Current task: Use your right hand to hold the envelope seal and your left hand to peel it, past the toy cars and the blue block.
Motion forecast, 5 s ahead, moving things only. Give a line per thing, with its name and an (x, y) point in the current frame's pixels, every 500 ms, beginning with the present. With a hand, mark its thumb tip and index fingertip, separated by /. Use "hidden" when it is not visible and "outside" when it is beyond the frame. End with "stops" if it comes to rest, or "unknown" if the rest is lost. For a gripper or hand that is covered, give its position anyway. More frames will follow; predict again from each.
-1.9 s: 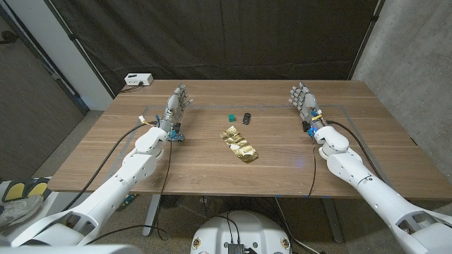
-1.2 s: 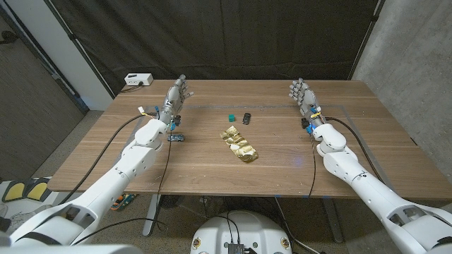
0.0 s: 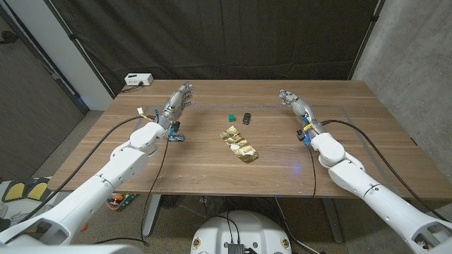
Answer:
left robot hand: (188, 83)/(192, 85) (187, 86)/(191, 90) (189, 89)/(193, 93) (189, 89)/(194, 93) (192, 88)/(197, 92) (195, 88)/(200, 92) (198, 87)/(203, 91) (201, 86)/(206, 91) (204, 87)/(210, 91) (207, 88)/(213, 92) (209, 88)/(215, 92)
right robot hand: (282, 91)/(280, 92) (277, 98)/(275, 94) (268, 104)/(268, 98) (265, 111)/(266, 104) (264, 117)/(267, 109) (264, 123)/(267, 114) (262, 130)/(267, 119) (260, 139)/(264, 125) (256, 148)/(261, 132) (252, 157)/(257, 138) (250, 163)/(252, 142)

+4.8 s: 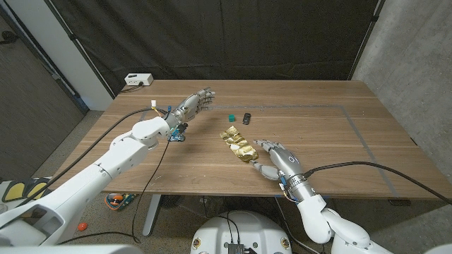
left robot hand: (209, 88)/(215, 92) (210, 88)/(215, 92) (209, 87)/(215, 91) (208, 86)/(215, 91) (206, 84)/(214, 90) (205, 84)/(213, 89) (203, 83)/(212, 89) (203, 81)/(213, 87) (203, 80)/(213, 86) stops
right robot hand: (251, 162)/(254, 141) (248, 165)/(249, 144) (244, 164)/(243, 147) (240, 162)/(237, 149) (239, 155)/(234, 144) (240, 152)/(237, 140) (241, 149)/(240, 136) (243, 155)/(239, 140) (244, 160)/(238, 144) (249, 161)/(242, 147) (253, 160)/(246, 150)

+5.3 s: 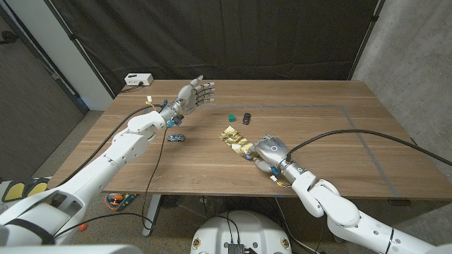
gold foil envelope seal: (239, 144) (236, 145) (238, 135) (243, 118) (246, 111) (245, 107) (246, 106) (247, 106) stops
left robot hand: (202, 75)/(214, 84) (200, 76)/(213, 84) (201, 76)/(214, 84) (220, 85)/(216, 86) (221, 90)/(226, 83) (227, 97)/(234, 87) (231, 103)/(237, 93) (233, 103)/(238, 95) (235, 102)/(239, 97) stops
right robot hand: (254, 159)/(249, 152) (252, 158)/(247, 154) (253, 142)/(247, 139) (257, 129)/(251, 126) (259, 123)/(255, 120) (258, 121)/(253, 116) stops

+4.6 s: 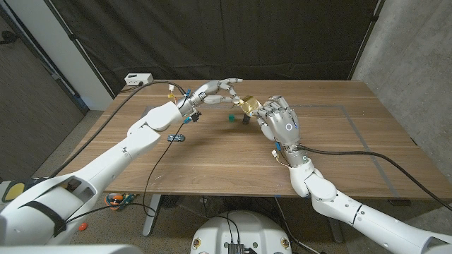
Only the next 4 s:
gold foil envelope seal: (249, 106) (250, 105) (250, 105) (252, 106) (253, 106) (255, 113) (254, 111) (252, 105) (251, 102)
left robot hand: (237, 101)/(239, 99) (238, 101)/(240, 99) (239, 101)/(241, 99) (244, 105)/(248, 104) (250, 110)/(254, 108) (255, 119)/(258, 115) (252, 112)/(254, 108) (246, 102)/(248, 98) (242, 95)/(244, 92)

